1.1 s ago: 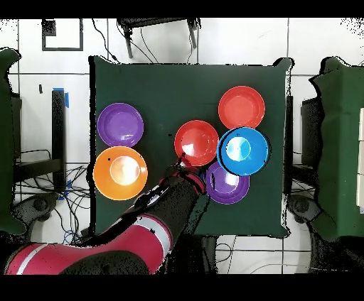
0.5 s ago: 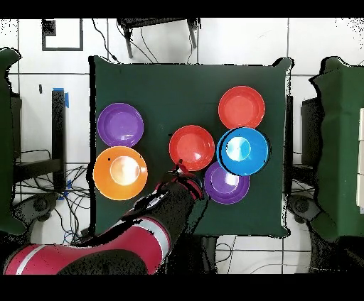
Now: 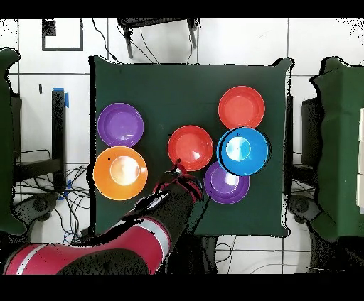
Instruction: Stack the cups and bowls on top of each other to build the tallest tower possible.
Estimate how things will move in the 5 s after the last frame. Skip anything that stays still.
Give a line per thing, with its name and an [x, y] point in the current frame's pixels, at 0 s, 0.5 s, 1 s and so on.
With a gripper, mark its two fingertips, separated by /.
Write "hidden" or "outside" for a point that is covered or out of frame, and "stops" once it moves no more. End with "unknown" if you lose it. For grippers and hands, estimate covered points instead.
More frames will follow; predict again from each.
red bowl: [191, 148] [186, 150] [181, 162] [178, 169] [178, 175] [180, 181] [176, 186] [174, 192] [181, 193] [190, 190] [198, 187]
gripper: [177, 162]/[177, 162] [173, 163]/[173, 163] [164, 172]/[164, 172] [161, 180]/[161, 180] [158, 184]/[158, 184] [161, 189]/[161, 189] [156, 194]/[156, 194] [150, 200]/[150, 200] [159, 200]/[159, 200] [165, 194]/[165, 194] [172, 191]/[172, 191]

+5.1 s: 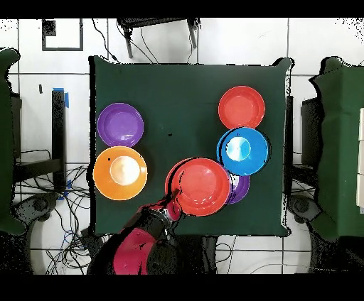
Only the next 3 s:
red bowl: [199, 187] [206, 185] [205, 180] [203, 176] [200, 174] [199, 172] [200, 170]
gripper: [175, 191]/[175, 191] [182, 189]/[182, 189] [182, 186]/[182, 186] [179, 182]/[179, 182] [178, 181]/[178, 181] [176, 180]/[176, 180] [177, 177]/[177, 177]

